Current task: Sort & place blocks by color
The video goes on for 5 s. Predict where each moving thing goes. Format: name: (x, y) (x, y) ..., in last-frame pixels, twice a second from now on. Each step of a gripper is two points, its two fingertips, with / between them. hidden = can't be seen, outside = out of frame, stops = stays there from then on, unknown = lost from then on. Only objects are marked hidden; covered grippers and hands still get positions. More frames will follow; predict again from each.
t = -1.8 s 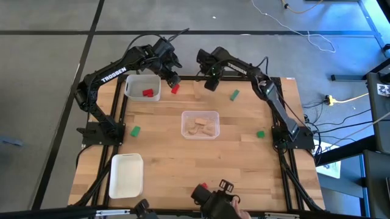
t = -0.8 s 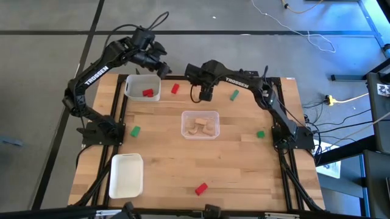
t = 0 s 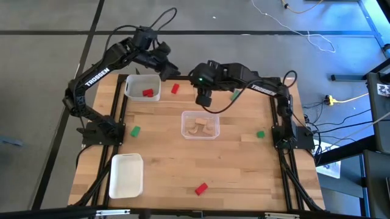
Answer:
robot's left gripper: (179, 69)/(181, 74) (186, 77)/(188, 82) (191, 76)/(194, 80) (195, 78)/(198, 82) (196, 79)/(199, 83) (194, 79)/(197, 84) (197, 82)/(199, 86) (197, 80)/(199, 86) (196, 77)/(197, 84) (196, 78)/(197, 84) (196, 76)/(199, 81)

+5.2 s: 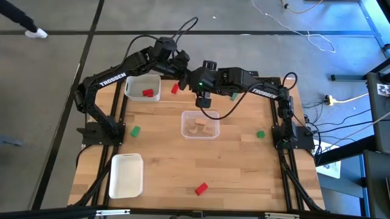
robot's left gripper: (197, 77)/(199, 81) (197, 79)/(199, 83) (198, 79)/(199, 80) (196, 78)/(197, 79) (194, 77)/(195, 79) (195, 77)/(196, 78) (189, 65)/(189, 65) (184, 67)/(184, 69) (183, 67)/(184, 72) (183, 78)/(181, 83) (182, 76)/(181, 81)

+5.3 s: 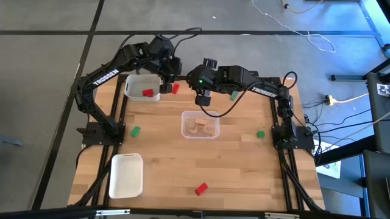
robot's left gripper: (180, 75)/(180, 80) (180, 76)/(180, 80) (180, 76)/(180, 80) (184, 72)/(184, 77) (173, 71)/(174, 76) (172, 74)/(172, 79) (174, 74)/(172, 83) (175, 72)/(173, 81) (183, 65)/(182, 75) (184, 70)/(187, 78) (186, 73)/(189, 79)

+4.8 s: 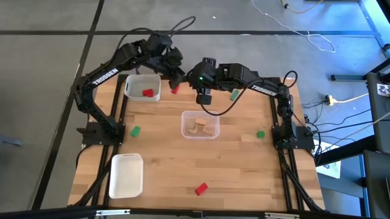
robot's left gripper: (185, 74)/(188, 80) (190, 74)/(193, 80) (190, 73)/(192, 79) (188, 73)/(186, 82) (195, 75)/(191, 84) (201, 82)/(196, 91) (199, 67)/(196, 76) (198, 72)/(193, 81) (200, 83)/(195, 91) (204, 84)/(199, 92) (206, 81)/(201, 89)
robot's right gripper: (196, 84)/(197, 76) (196, 83)/(197, 75) (196, 83)/(197, 75) (196, 83)/(198, 75) (201, 87)/(203, 79) (204, 89)/(205, 82) (204, 86)/(205, 79) (203, 87)/(203, 81) (202, 90)/(200, 83) (200, 91)/(199, 84) (200, 92)/(198, 85)

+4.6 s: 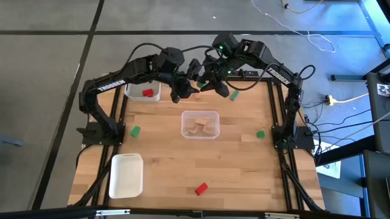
green block: (201, 84) (201, 84) (200, 85) (200, 85) hidden hidden hidden hidden (146, 114) hidden hidden
robot's left gripper: (205, 83)/(200, 91) (206, 81)/(201, 89) (204, 86)/(202, 89) (202, 85)/(200, 88) (201, 86)/(199, 89) (195, 85)/(193, 89) (182, 84)/(181, 88) (162, 89)/(161, 93) (145, 113)/(145, 117) (131, 143)/(131, 146) (131, 170)/(131, 173)
robot's right gripper: (200, 91)/(198, 85) (200, 92)/(198, 85) (200, 92)/(198, 86) (199, 91)/(198, 84) (199, 91)/(197, 83) (200, 89)/(199, 80) (211, 88)/(210, 78) (214, 80)/(214, 70) (212, 79)/(213, 68) (211, 78)/(211, 67) (209, 76)/(210, 66)

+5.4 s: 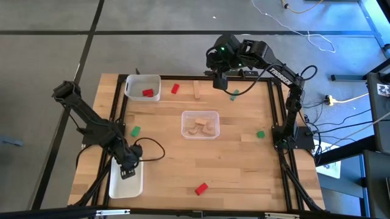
robot's left gripper: (130, 167)/(131, 171) (130, 166)/(131, 170) (140, 144)/(142, 148) (132, 130)/(136, 133) (129, 124)/(134, 126) (131, 122)/(136, 124) (134, 124)/(140, 125) (137, 126)/(147, 129) (137, 126)/(146, 131) (133, 127)/(142, 133) (129, 130)/(137, 136)
robot's right gripper: (208, 76)/(209, 65) (208, 76)/(209, 65) (208, 76)/(209, 65) (208, 92)/(204, 82) stops

